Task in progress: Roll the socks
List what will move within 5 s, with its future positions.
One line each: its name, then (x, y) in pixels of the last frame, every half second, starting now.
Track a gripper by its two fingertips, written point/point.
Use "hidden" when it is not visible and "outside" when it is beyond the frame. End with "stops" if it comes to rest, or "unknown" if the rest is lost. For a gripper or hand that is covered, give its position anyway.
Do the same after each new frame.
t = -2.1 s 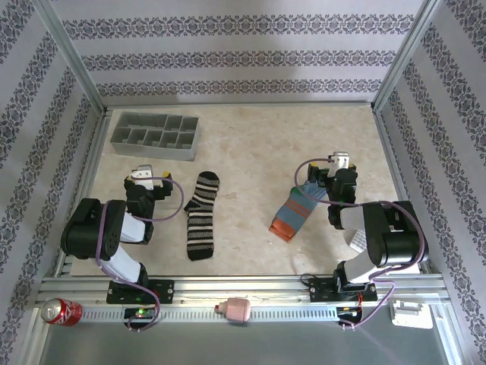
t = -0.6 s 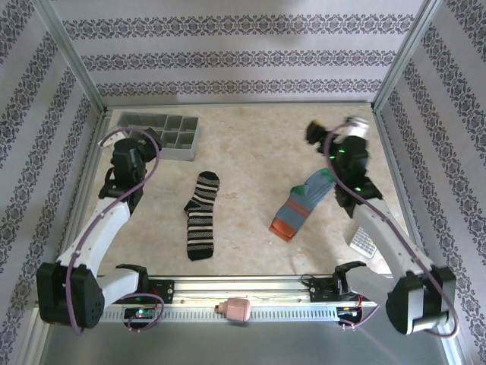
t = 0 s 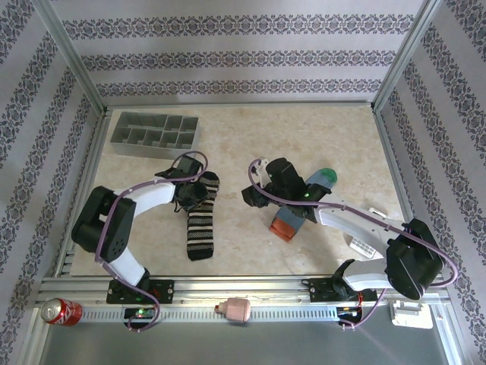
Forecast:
black and white striped socks: (201, 216) (220, 202) (220, 202) (220, 201) (220, 198) (221, 194) (221, 193) (221, 192) (223, 190) (225, 188) (226, 187)
robot's left gripper: (202, 201)/(204, 199) (223, 189)/(225, 188) (200, 184)/(205, 179) (185, 210)/(189, 204) (183, 210)/(187, 204) (182, 210)/(185, 204) (185, 209)/(188, 205) (206, 211)/(208, 207) stops
robot's right gripper: (244, 192)/(253, 188) (244, 217)/(251, 206) (225, 245)/(224, 232) (220, 242)/(219, 232) (217, 237)/(217, 237) (220, 232)/(220, 232) (217, 221)/(217, 221) (217, 221)/(217, 220) (217, 218)/(217, 218) (223, 225)/(228, 214) (220, 226)/(220, 211)

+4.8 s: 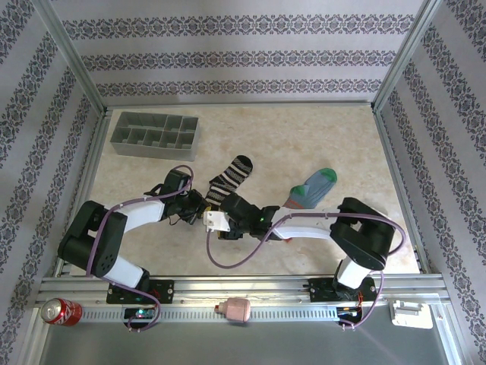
black and white striped socks: (226, 187) (226, 187) (226, 188) (226, 190) (226, 194) (226, 199) (226, 199) (225, 196) (224, 194) stops
robot's left gripper: (209, 209)/(209, 209) (209, 209)/(210, 208) (185, 205)/(190, 195) (199, 217)/(205, 206) (203, 222)/(208, 213) (208, 221)/(208, 221) (206, 225)/(206, 224) (206, 225)/(206, 224) (199, 230)/(206, 216) (196, 222)/(203, 211) (203, 217)/(209, 207)
robot's right gripper: (220, 230)/(221, 214) (216, 217)/(216, 214) (216, 216)/(216, 216) (216, 218)/(216, 218) (216, 221)/(216, 221) (219, 226)/(221, 223) (221, 239)/(224, 224) (214, 228)/(216, 221) (219, 222)/(219, 221) (218, 218)/(219, 218) (218, 216)/(218, 216)

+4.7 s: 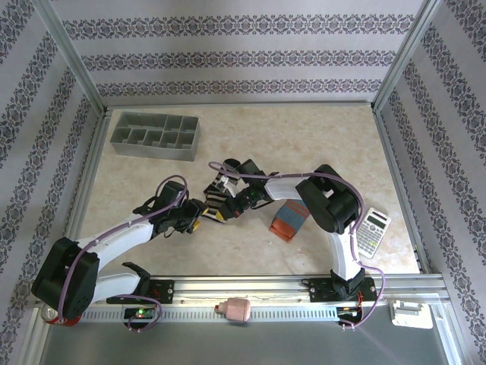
robot's left gripper: (199, 221)/(205, 211) (204, 217)/(210, 207) (205, 217)/(210, 209) (210, 211)/(210, 211) (208, 215)/(208, 215) (208, 217)/(208, 217) (194, 217)/(202, 203) (197, 214)/(202, 203) (206, 221)/(213, 209) (212, 218)/(212, 218) (207, 224)/(208, 223)
robot's right gripper: (218, 217)/(219, 217) (218, 216)/(218, 216) (218, 215)/(218, 215) (219, 215)/(223, 215) (222, 232)/(226, 213) (217, 221)/(217, 216) (219, 219)/(219, 218) (221, 217)/(221, 217) (221, 218)/(222, 218) (222, 221)/(224, 219) (224, 232)/(225, 215)

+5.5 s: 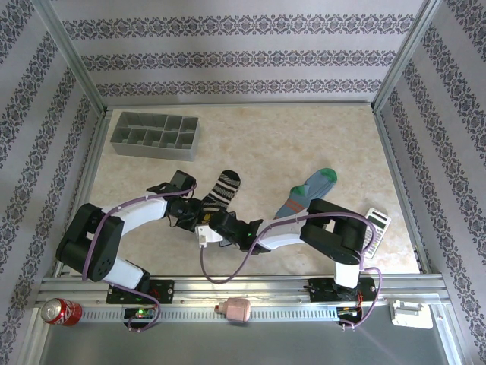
black and white striped socks: (219, 197) (216, 195) (213, 198) (214, 200) (215, 201) (212, 206) (211, 204) (209, 201) stops
robot's left gripper: (206, 223)/(207, 222) (182, 221)/(187, 204) (192, 220)/(196, 206) (197, 225)/(203, 212) (203, 219)/(203, 219) (197, 226)/(198, 226) (198, 226)/(198, 225) (188, 230)/(195, 215) (184, 225)/(189, 209) (194, 220)/(199, 205) (194, 222)/(199, 210)
robot's right gripper: (217, 223)/(216, 221) (215, 222)/(215, 222) (211, 222)/(211, 222) (210, 221)/(211, 221) (212, 223)/(213, 221) (218, 235)/(220, 218) (206, 234)/(205, 221) (205, 223)/(205, 223) (206, 220)/(206, 220) stops

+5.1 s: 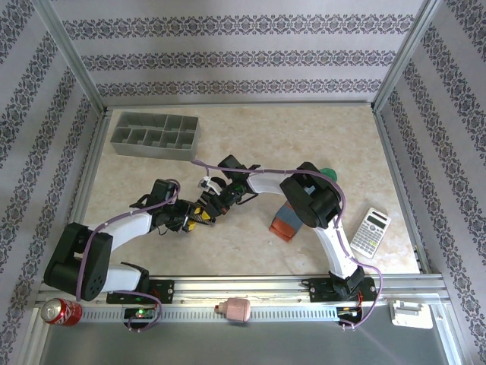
robot's left gripper: (195, 222)/(199, 212) (197, 222)/(197, 221) (195, 226)/(195, 224) (192, 228)/(196, 220) (177, 224)/(185, 205) (194, 219)/(203, 204) (201, 218)/(205, 211) (201, 221)/(202, 221) (201, 221)/(202, 220) (185, 225)/(194, 207) (182, 223)/(189, 207)
robot's right gripper: (205, 218)/(205, 217) (214, 225)/(218, 217) (206, 239)/(208, 220) (204, 226)/(204, 225) (210, 221)/(210, 220) (212, 219)/(212, 219) (212, 218)/(212, 218) (221, 232)/(224, 218) (209, 228)/(209, 217) (208, 221)/(208, 220) (208, 214)/(208, 214)

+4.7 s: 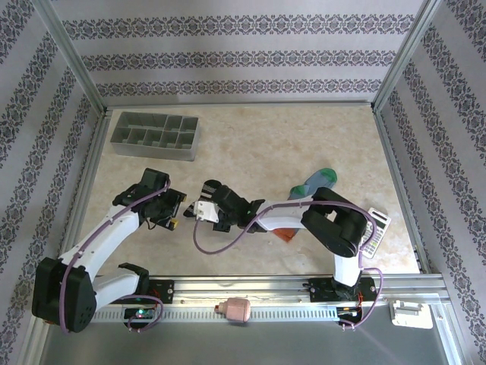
black and white striped socks: (204, 200) (207, 199) (210, 200) (212, 205) (211, 210) (209, 208) (209, 206) (210, 206) (210, 205) (213, 204) (215, 206)
robot's left gripper: (177, 220)/(184, 202) (191, 219)/(199, 203) (198, 214)/(203, 203) (203, 210)/(203, 210) (198, 222)/(199, 221) (200, 220)/(201, 219) (191, 219)/(199, 203) (187, 217)/(194, 200) (194, 218)/(202, 203) (201, 214)/(208, 203) (205, 211)/(207, 207)
robot's right gripper: (209, 216)/(209, 216) (208, 212)/(208, 212) (210, 209)/(210, 209) (213, 211)/(215, 209) (211, 234)/(214, 218) (205, 228)/(206, 215) (204, 221)/(204, 220) (208, 215)/(208, 215) (210, 212)/(210, 212) (216, 207)/(217, 207) (217, 209)/(220, 207)

